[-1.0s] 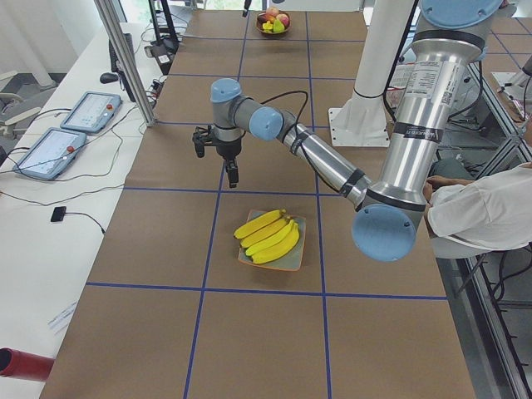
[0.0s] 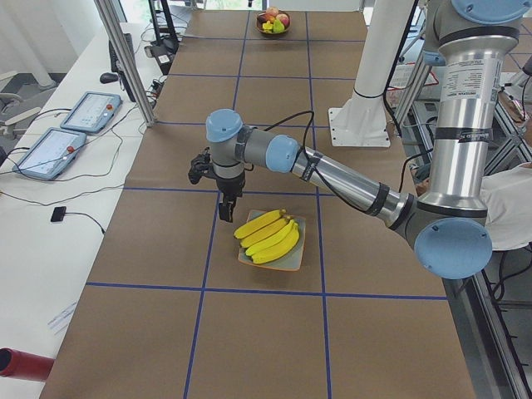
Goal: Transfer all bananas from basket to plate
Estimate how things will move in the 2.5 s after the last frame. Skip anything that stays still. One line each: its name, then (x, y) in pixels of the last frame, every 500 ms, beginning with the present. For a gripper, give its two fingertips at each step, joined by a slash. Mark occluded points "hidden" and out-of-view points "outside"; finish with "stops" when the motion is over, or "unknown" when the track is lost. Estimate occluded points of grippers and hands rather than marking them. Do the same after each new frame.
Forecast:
robot's left gripper: (230, 220)/(239, 197) (225, 226)/(235, 203) (221, 240)/(232, 216) (219, 252)/(229, 226) (220, 254)/(228, 228) (220, 250)/(227, 223)

